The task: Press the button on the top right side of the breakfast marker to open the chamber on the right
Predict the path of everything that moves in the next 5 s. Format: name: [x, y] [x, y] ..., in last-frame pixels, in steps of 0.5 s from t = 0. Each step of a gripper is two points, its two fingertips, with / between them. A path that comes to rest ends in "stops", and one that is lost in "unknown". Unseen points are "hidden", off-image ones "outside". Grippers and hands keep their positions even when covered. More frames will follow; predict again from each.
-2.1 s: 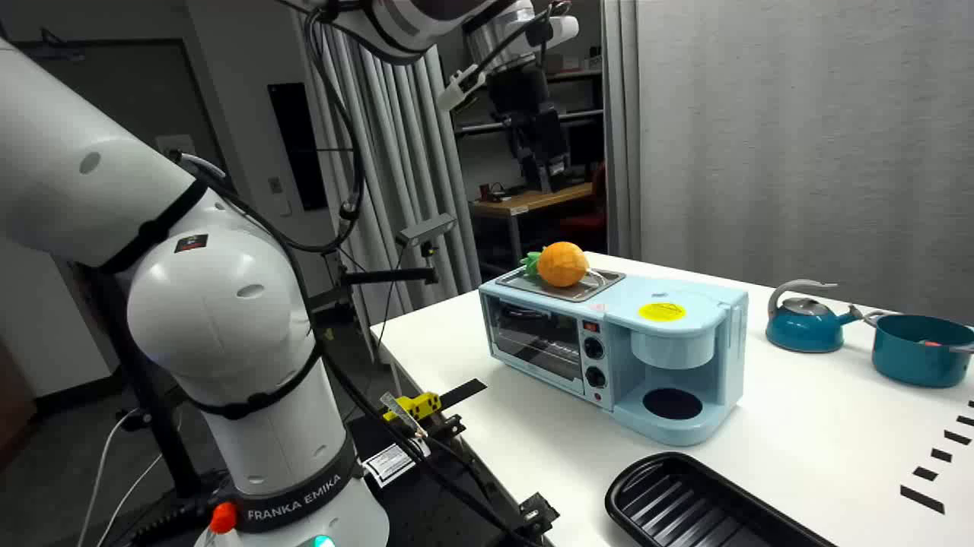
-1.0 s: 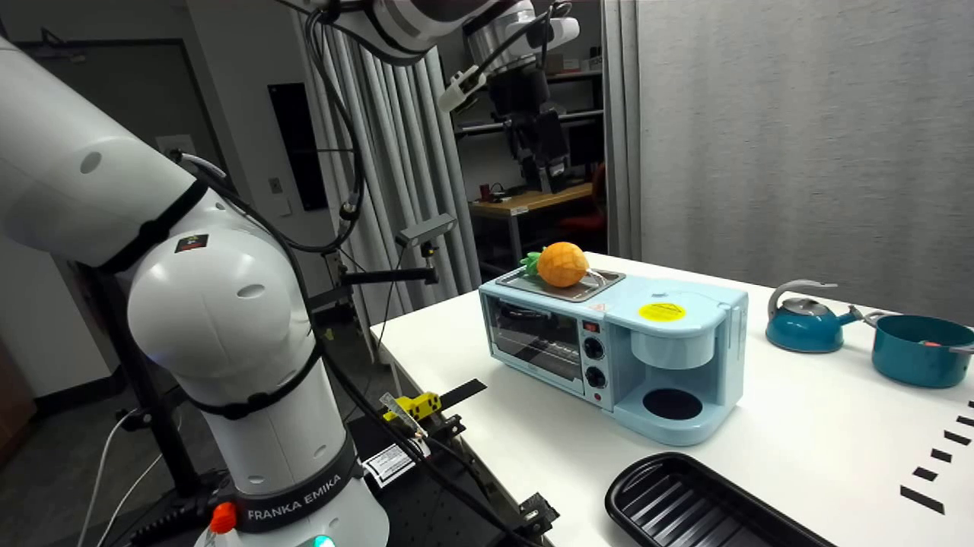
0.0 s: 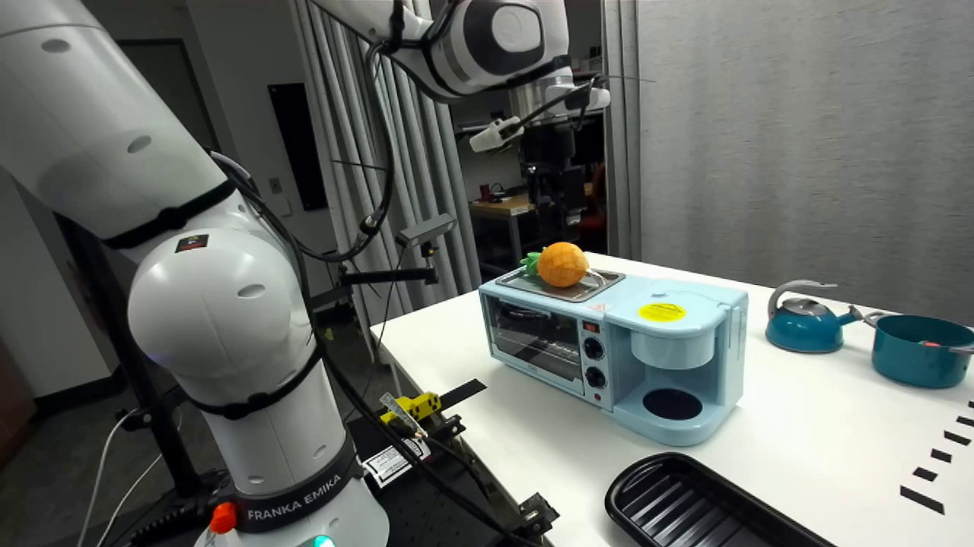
light blue filter chamber: [673, 345] [673, 345] [673, 345] [673, 345] [673, 345] [673, 345] [673, 345] [673, 345] [673, 345] [677, 347] [702, 359]
gripper: [572, 237]/[548, 229] [610, 239]/[584, 230] [617, 241]/[590, 232] [620, 246]/[592, 238] [664, 259]/[633, 251] [675, 282]/[655, 273] [673, 277]/[668, 275] [664, 276]/[664, 276] [660, 284]/[659, 284] [656, 291]/[656, 291] [656, 296]/[656, 296]

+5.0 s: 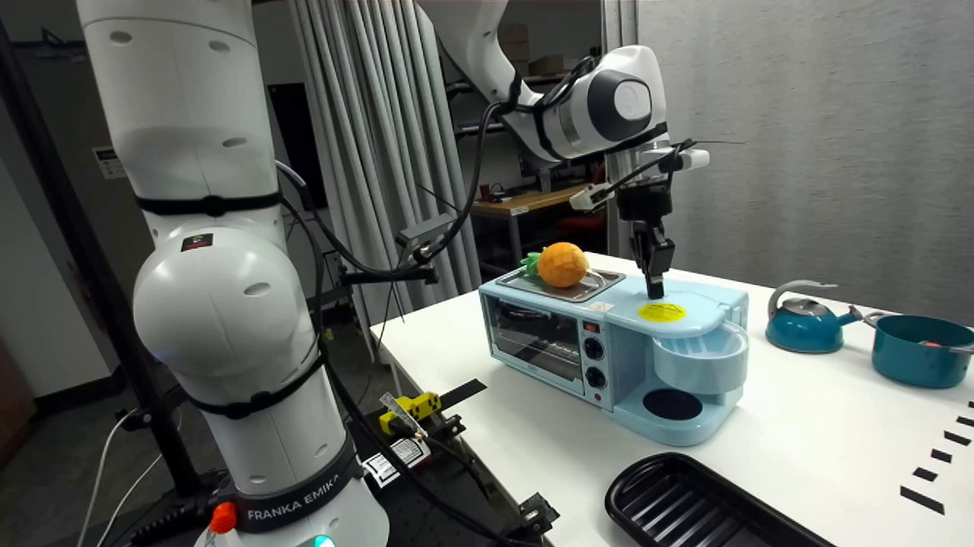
gripper: [656, 296]/[656, 296] [657, 295]/[657, 295] [666, 290]/[665, 290] [683, 270]/[682, 270] [674, 266]/[674, 266] [668, 268]/[668, 268] [657, 290]/[656, 290] stops

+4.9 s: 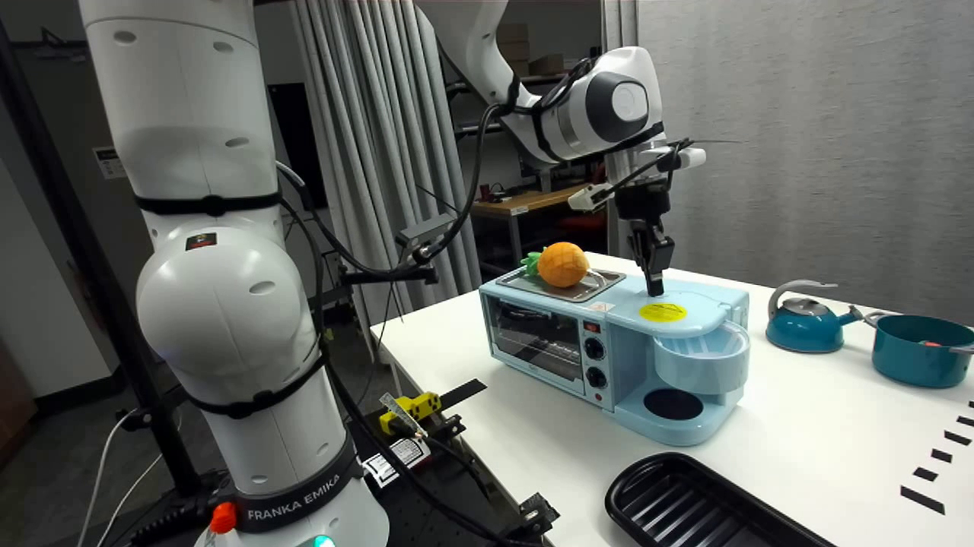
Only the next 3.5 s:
gripper: [656, 293]/[656, 293] [656, 293]/[656, 293] [656, 291]/[656, 291] [662, 248]/[662, 248] [660, 205]/[660, 204] [645, 198]/[642, 197] [633, 196]/[613, 190] [635, 186]/[597, 176]

